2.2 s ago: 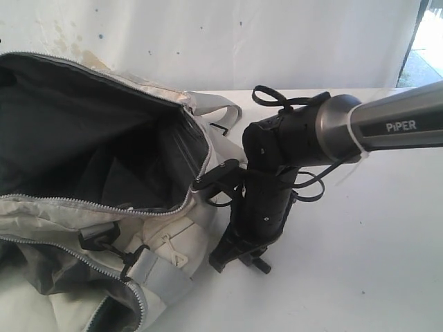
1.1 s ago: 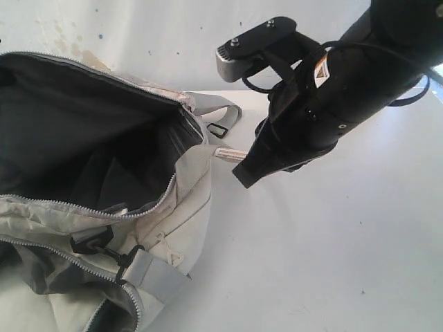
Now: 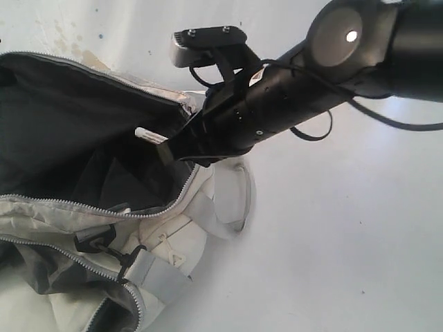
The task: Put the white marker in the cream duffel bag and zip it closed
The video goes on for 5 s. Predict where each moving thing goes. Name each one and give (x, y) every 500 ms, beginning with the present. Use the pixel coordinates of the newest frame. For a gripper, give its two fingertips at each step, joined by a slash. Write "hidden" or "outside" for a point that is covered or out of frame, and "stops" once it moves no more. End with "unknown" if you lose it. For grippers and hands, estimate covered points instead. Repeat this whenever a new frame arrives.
white marker: (164, 142) (166, 173) (167, 192) (167, 192) (167, 192) (167, 192) (167, 192) hidden hidden hidden hidden
cream duffel bag: (107, 192) (107, 192) (107, 193) (110, 196) (111, 202) (113, 207) stops
robot's left gripper: (14, 78)/(14, 78) (14, 78)/(14, 78) (16, 79)/(16, 79) (48, 95)/(48, 95) (94, 122)/(98, 120) (107, 160)/(138, 166) (113, 161)/(148, 159) (78, 147)/(120, 150) (14, 148)/(70, 149) outside/(44, 178) (4, 191)/(49, 186)
robot's right gripper: (179, 154)/(189, 150) (169, 159)/(180, 157) (142, 178)/(177, 171) (211, 185)/(235, 180) (215, 186)/(239, 181) (242, 182)/(267, 175) (252, 173)/(277, 165) (253, 172)/(278, 164) (251, 172)/(276, 164) (251, 165)/(276, 157) (232, 163)/(263, 156)

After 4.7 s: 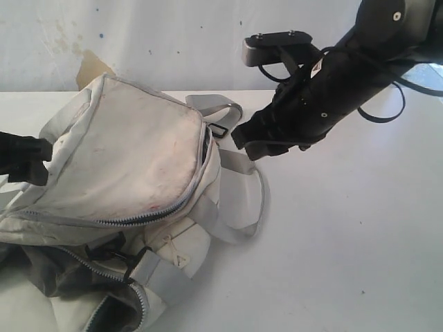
cream duffel bag: (113, 207) (113, 207) (113, 207) (114, 207) (119, 207) (135, 197) (163, 196) (195, 204) (210, 211) stops
robot's left gripper: outside/(49, 180) (5, 200)/(58, 195) (10, 193)/(63, 188) (30, 200)/(61, 197) (47, 193)/(49, 193) (54, 130)/(55, 130) (105, 98)/(106, 98) (140, 104)/(142, 104) (88, 94)/(123, 88) (74, 173)/(120, 160) (91, 204)/(133, 186)
robot's right gripper: (248, 157)/(273, 149) (202, 150)/(241, 145) (186, 130)/(220, 129) (200, 140)/(209, 140) (204, 141)/(207, 140) (234, 135)/(237, 135) (279, 143)/(284, 143) (303, 189)/(307, 189) (296, 203)/(344, 193) (308, 170)/(347, 167) (310, 177)/(343, 173)

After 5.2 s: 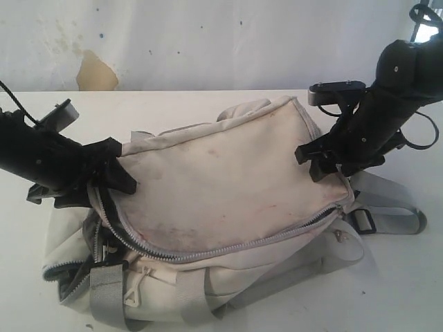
cream duffel bag: (210, 212) (211, 201) (216, 194) (218, 196) (218, 196) (218, 196) (217, 195) stops
robot's left gripper: (107, 204)/(138, 189) (119, 170)/(121, 169) (123, 126)/(125, 124) (88, 108)/(120, 93) (161, 108)/(187, 94) (214, 175)/(243, 175) (265, 181)/(294, 184) (290, 195)/(319, 192) (310, 211)/(329, 212) (304, 217)/(335, 220) (299, 213)/(337, 219)
robot's right gripper: (313, 178)/(344, 173) (329, 177)/(331, 177) (338, 173)/(341, 174) (338, 178)/(341, 179) (325, 169)/(330, 170) (326, 169)/(329, 170) (317, 143)/(319, 144) (316, 141)/(318, 143) (313, 137)/(315, 140) (311, 139)/(313, 141) (310, 141)/(312, 143)

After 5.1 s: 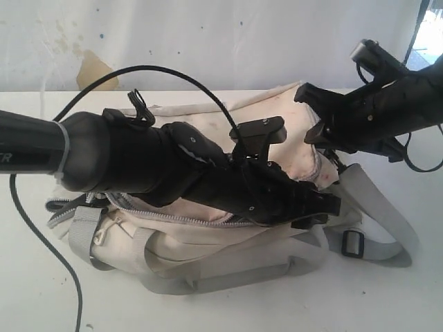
cream duffel bag: (216, 193) (216, 193) (216, 193) (217, 193) (217, 194) (217, 194) (217, 194) (216, 193) (211, 192) (208, 185) (208, 182)
robot's left gripper: (295, 214)/(333, 218) (312, 210)/(351, 213) (306, 207)/(344, 209) (301, 210)/(338, 209) (297, 215)/(333, 217) (291, 202)/(329, 206) (284, 209)/(323, 215) (283, 213)/(322, 219) (292, 186)/(327, 178) (280, 177)/(313, 167) (289, 174)/(323, 168)
robot's right gripper: (308, 141)/(311, 142) (303, 142)/(305, 143) (304, 138)/(307, 139) (293, 126)/(327, 140) (343, 160)/(371, 168) (332, 205)/(356, 209) (317, 197)/(341, 201) (318, 200)/(323, 200) (292, 162)/(295, 166) (303, 134)/(305, 139) (302, 130)/(304, 135)

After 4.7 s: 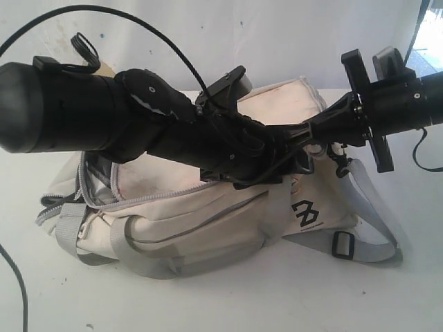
robot's left gripper: (285, 177)/(318, 166) (283, 163)/(317, 160) (287, 160)/(321, 160) (283, 156)/(315, 157) (289, 172)/(318, 173) (286, 167)/(312, 169) (305, 185)/(309, 185) (298, 200)/(301, 200) (250, 221)/(253, 222) (149, 214)/(151, 216) (52, 187)/(55, 189)
robot's right gripper: (302, 130)/(304, 135) (302, 130)/(304, 135) (303, 129)/(304, 134) (302, 129)/(304, 134) (303, 129)/(305, 134) (303, 128)/(305, 133) (304, 130)/(306, 135) (305, 140)/(307, 144) (306, 149)/(309, 152) (311, 157)/(313, 160) (324, 169)/(327, 171)

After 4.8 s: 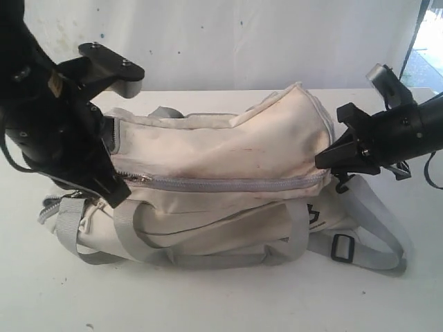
cream duffel bag: (213, 184) (216, 185) (219, 185) (221, 186) stops
robot's left gripper: (96, 190)/(99, 192) (43, 167)/(46, 169) (69, 134)/(69, 138) (80, 123)/(80, 127) (97, 108)/(96, 112) (110, 104)/(110, 108) (114, 100)/(115, 104) (115, 99)/(116, 103) (115, 100)/(116, 104) (121, 101)/(122, 104) (120, 95)/(122, 99)
robot's right gripper: (319, 165)/(322, 167) (333, 179)/(337, 181) (341, 181)/(345, 183) (326, 166)/(358, 175) (258, 177)/(278, 155) (198, 171)/(218, 135) (165, 172)/(184, 134) (150, 179)/(167, 146) (146, 174)/(161, 151) (151, 171)/(168, 148) (159, 184)/(162, 181)

